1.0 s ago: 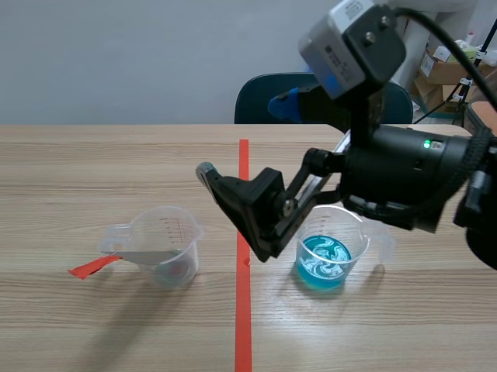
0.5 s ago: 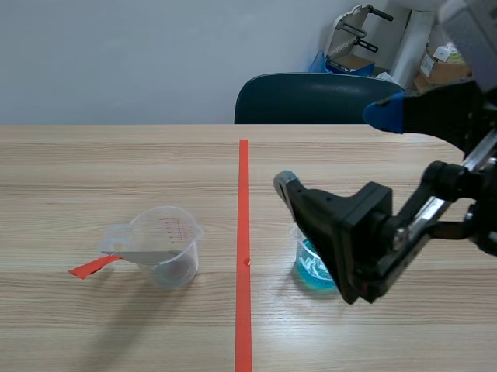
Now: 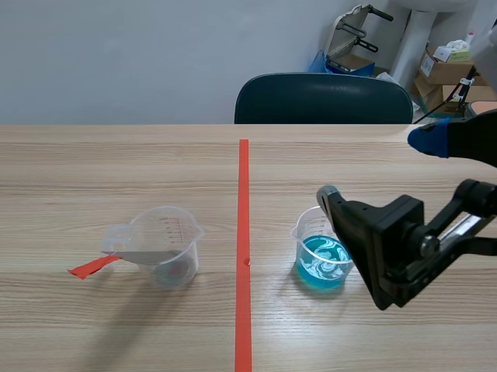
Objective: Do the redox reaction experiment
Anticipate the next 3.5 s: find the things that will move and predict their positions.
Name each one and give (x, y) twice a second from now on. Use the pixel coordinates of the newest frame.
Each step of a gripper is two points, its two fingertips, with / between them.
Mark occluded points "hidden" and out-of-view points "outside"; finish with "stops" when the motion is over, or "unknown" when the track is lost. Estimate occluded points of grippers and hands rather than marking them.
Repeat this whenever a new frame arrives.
robot's right gripper: (332, 191)/(417, 138) (332, 191)/(417, 138) (335, 199)/(419, 145) stops

